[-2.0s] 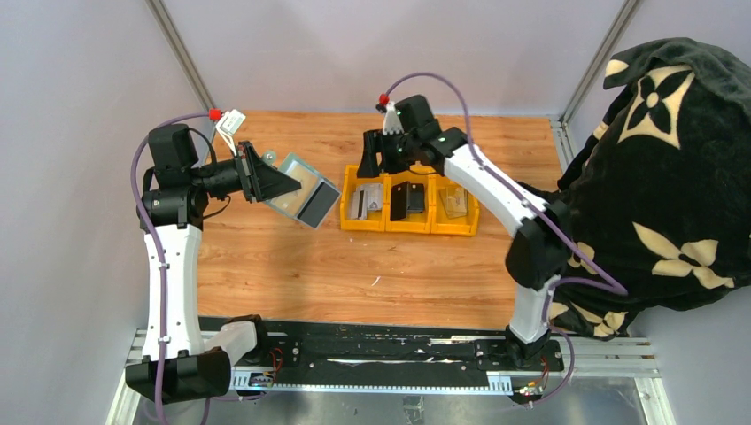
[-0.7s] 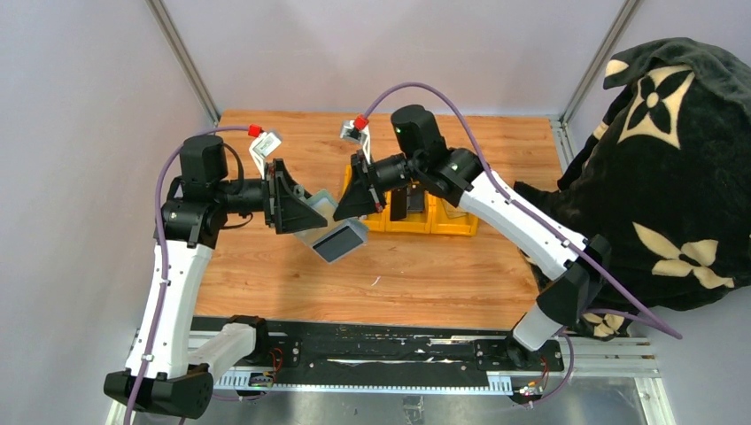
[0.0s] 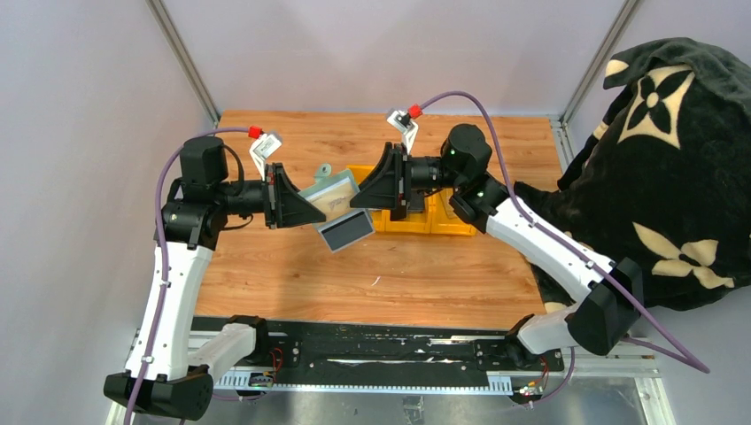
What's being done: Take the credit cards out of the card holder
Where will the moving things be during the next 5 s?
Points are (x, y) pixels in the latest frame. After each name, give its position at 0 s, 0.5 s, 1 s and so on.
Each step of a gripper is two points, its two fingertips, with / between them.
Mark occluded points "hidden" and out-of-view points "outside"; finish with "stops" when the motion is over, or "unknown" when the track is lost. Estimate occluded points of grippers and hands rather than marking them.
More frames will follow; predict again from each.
pale green card holder: (338, 211) (338, 215) (330, 215) (329, 205) (329, 206) (321, 212) (313, 219) (311, 219) (309, 218) (315, 213) (320, 208)
black credit card: (346, 231) (346, 235) (337, 235) (329, 228) hidden hidden hidden hidden hidden hidden (309, 214)
robot's left gripper: (326, 214)/(326, 215) (326, 218)/(326, 219) (324, 210)/(327, 229) (325, 218)/(326, 226) (325, 217)/(327, 219) (320, 216)/(323, 217) (310, 219)/(315, 220) (308, 221)/(313, 222) (304, 213)/(321, 225) (303, 201)/(317, 217) (312, 198)/(319, 213)
robot's right gripper: (350, 203)/(349, 197) (332, 204)/(332, 202) (329, 203)/(329, 203) (332, 185)/(332, 185) (335, 192)/(338, 181) (328, 238)/(329, 203) (320, 238)/(325, 201) (312, 216)/(314, 206) (318, 208)/(318, 207) (327, 192)/(328, 191) (328, 197)/(328, 197)

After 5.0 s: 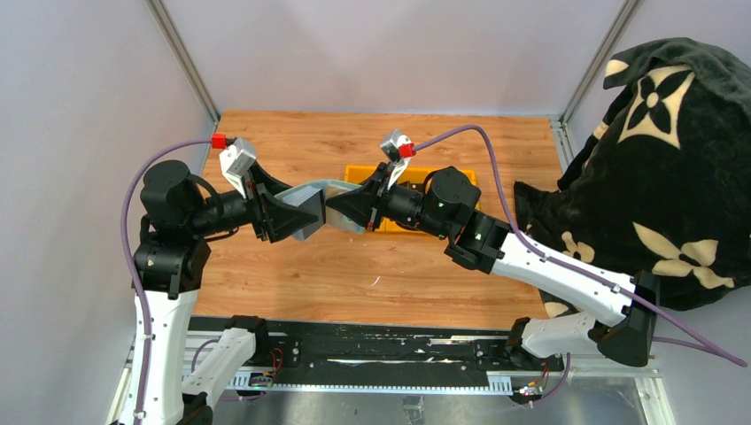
pale green card holder: (320, 208) (320, 210) (320, 212) (320, 214) (322, 213) (323, 213) (324, 215) (326, 217) (324, 215) (325, 216) (331, 219)
black credit card: (309, 214) (309, 213) (310, 212) (311, 211) (314, 211) (315, 211) (315, 212) (319, 215) (319, 215) (319, 217) (326, 220)
robot's left gripper: (312, 198)/(319, 213) (314, 200)/(319, 209) (318, 195)/(322, 199) (314, 207)/(319, 208) (320, 206)/(323, 207) (320, 206)/(324, 208) (322, 206)/(325, 210) (324, 210)/(326, 212) stops
robot's right gripper: (328, 197)/(328, 197) (330, 199)/(331, 199) (346, 185)/(353, 178) (357, 170)/(364, 166) (333, 206)/(336, 205) (325, 210)/(326, 210) (326, 211)/(326, 211) (334, 215)/(334, 215) (336, 214)/(335, 213) (333, 211)/(333, 211) (341, 217)/(341, 217)

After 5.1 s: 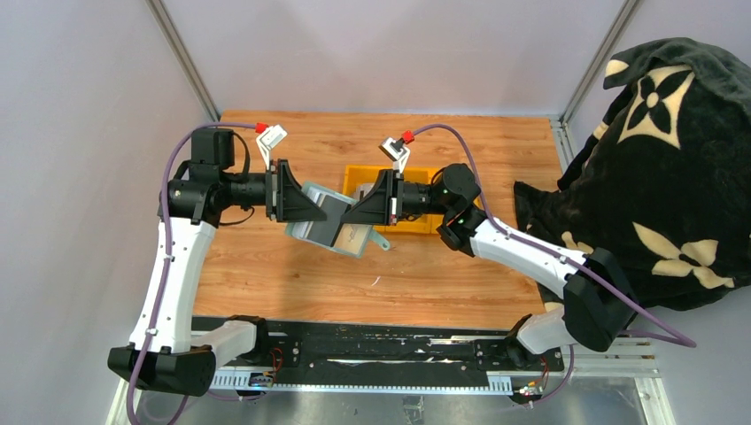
pale green card holder: (332, 220) (333, 219) (331, 216) (326, 210) (324, 207) (325, 209) (326, 211) (326, 212) (326, 211) (338, 212) (342, 210)
black credit card: (327, 221) (334, 221) (344, 221) (377, 206) (416, 193) stops
robot's left gripper: (325, 211)/(326, 214) (326, 210)/(326, 213) (325, 209)/(325, 211) (320, 202)/(322, 204) (316, 199)/(319, 201) (316, 202)/(319, 204) (318, 203)/(320, 207) (318, 206)/(320, 209) (313, 201)/(319, 208) (313, 205)/(318, 216) (308, 200)/(320, 221)
robot's right gripper: (342, 217)/(342, 217) (348, 213)/(347, 212) (348, 209)/(348, 209) (398, 183)/(398, 183) (425, 182)/(425, 182) (401, 188)/(408, 188) (372, 153)/(379, 149) (349, 209)/(346, 198) (339, 204)/(339, 204) (339, 199)/(339, 199) (343, 195)/(344, 195)

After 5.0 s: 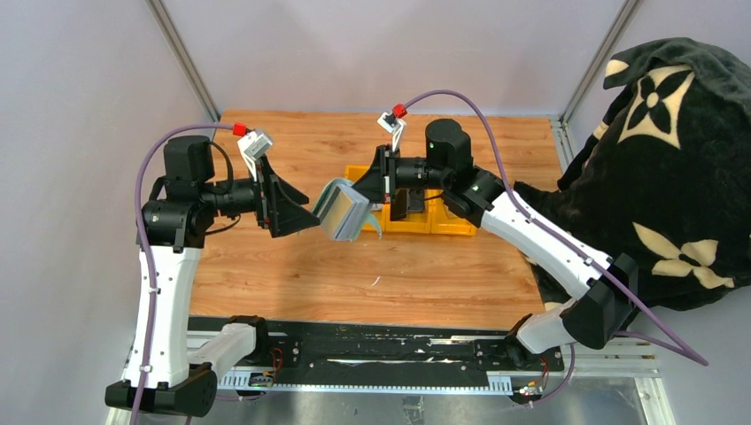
pale green card holder: (344, 210) (328, 211) (322, 209) (322, 211) (327, 218) (327, 216) (327, 217) (331, 222) (333, 230) (325, 215) (322, 203)
gold credit card with black stripe: (336, 212) (316, 209) (312, 205) (312, 206) (313, 211) (318, 216) (320, 217) (323, 220) (327, 231) (323, 217) (322, 205)
robot's left gripper: (308, 199)/(320, 218) (303, 201)/(320, 231) (300, 196)/(317, 220) (299, 197)/(309, 212) (308, 203)/(314, 212) (321, 212)/(322, 214) (325, 213)/(325, 215) (326, 217)/(326, 218) (327, 218)/(327, 225) (322, 204)/(323, 205) (318, 191)/(319, 191)
robot's right gripper: (344, 196)/(344, 196) (328, 197)/(329, 197) (325, 195)/(325, 195) (336, 201)/(337, 201) (338, 208)/(338, 208) (358, 196)/(363, 186) (354, 208)/(353, 194) (346, 221)/(344, 215) (348, 226)/(346, 222) (354, 195)/(360, 181) (333, 193)/(337, 188)

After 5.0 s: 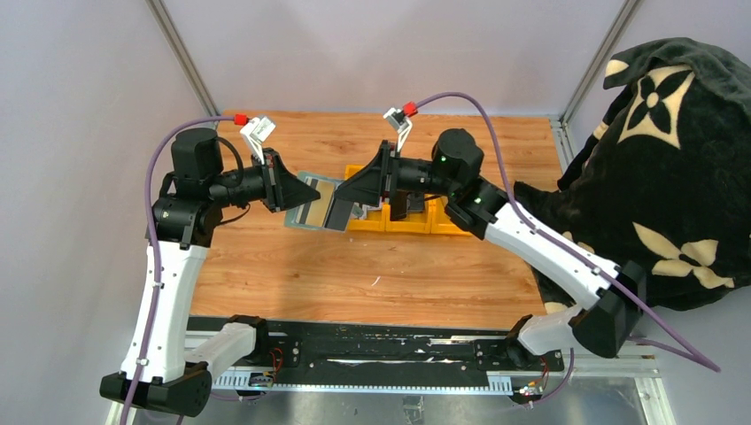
robot's right gripper: (335, 192)/(338, 187) (327, 194)/(330, 192) (326, 200)/(326, 200) (333, 203)/(333, 203) (338, 202)/(338, 201) (328, 205)/(327, 204) (317, 206)/(317, 206) (319, 211)/(319, 211) (330, 214)/(330, 214) (326, 214)/(326, 214) (324, 209)/(324, 209)

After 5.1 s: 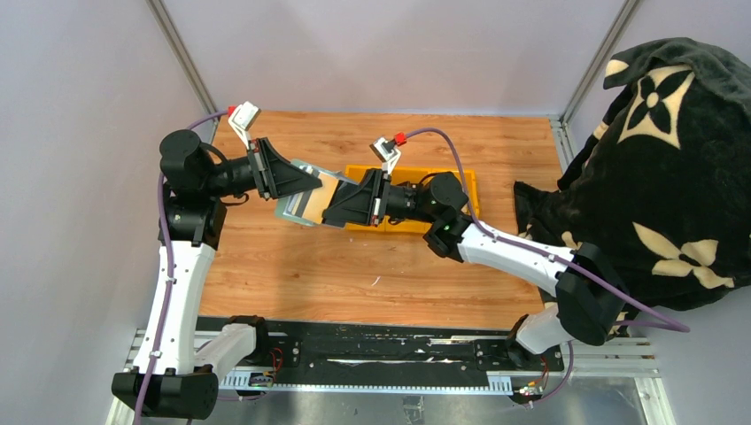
gold credit card with black stripe: (322, 200) (320, 193) (319, 193) (327, 196) (328, 195) (328, 195) (355, 190) (419, 172) (452, 198) (448, 207) (447, 208)
robot's right gripper: (323, 212)/(322, 211) (317, 207)/(315, 207) (317, 206)/(317, 206) (326, 208)/(326, 208) (326, 205)/(325, 205) (322, 194)/(322, 194) (349, 193)/(349, 193) (422, 175)/(422, 175) (453, 201)/(453, 201) (454, 205)/(458, 206) (436, 183)/(461, 183)

